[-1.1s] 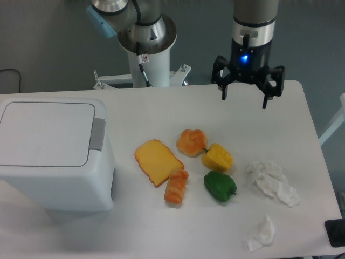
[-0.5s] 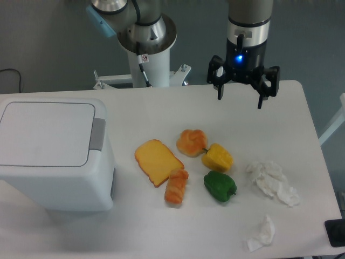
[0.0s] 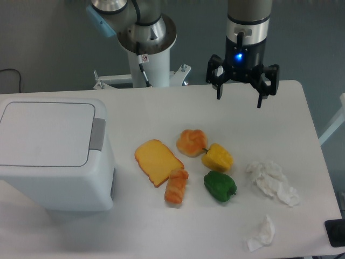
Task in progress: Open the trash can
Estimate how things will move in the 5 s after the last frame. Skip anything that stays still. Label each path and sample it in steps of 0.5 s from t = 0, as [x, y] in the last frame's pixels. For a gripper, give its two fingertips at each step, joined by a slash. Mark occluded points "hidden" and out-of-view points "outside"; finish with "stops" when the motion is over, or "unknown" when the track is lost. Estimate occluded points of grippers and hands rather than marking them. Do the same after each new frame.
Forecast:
gripper: [258, 108]/[222, 99] [257, 108]/[219, 102] [255, 109]/[216, 107] [229, 117]/[191, 117] [198, 128]/[159, 127] [184, 131]/[146, 131] [158, 135]/[119, 131] [147, 138]/[108, 134] [142, 140]/[103, 136] stops

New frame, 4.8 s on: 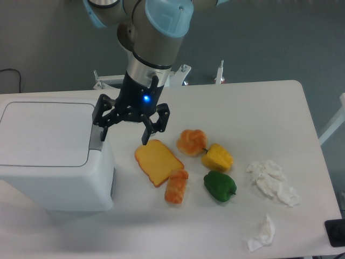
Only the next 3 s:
white trash can lid: [45, 134] [45, 134] [45, 134] [23, 123] [5, 114] stops
gripper: [142, 142]/[104, 137] [141, 143]/[104, 138] [140, 143]/[103, 139] [141, 144]/[103, 140] [148, 143]/[109, 138] [167, 144]/[125, 140] [199, 139]/[159, 137]

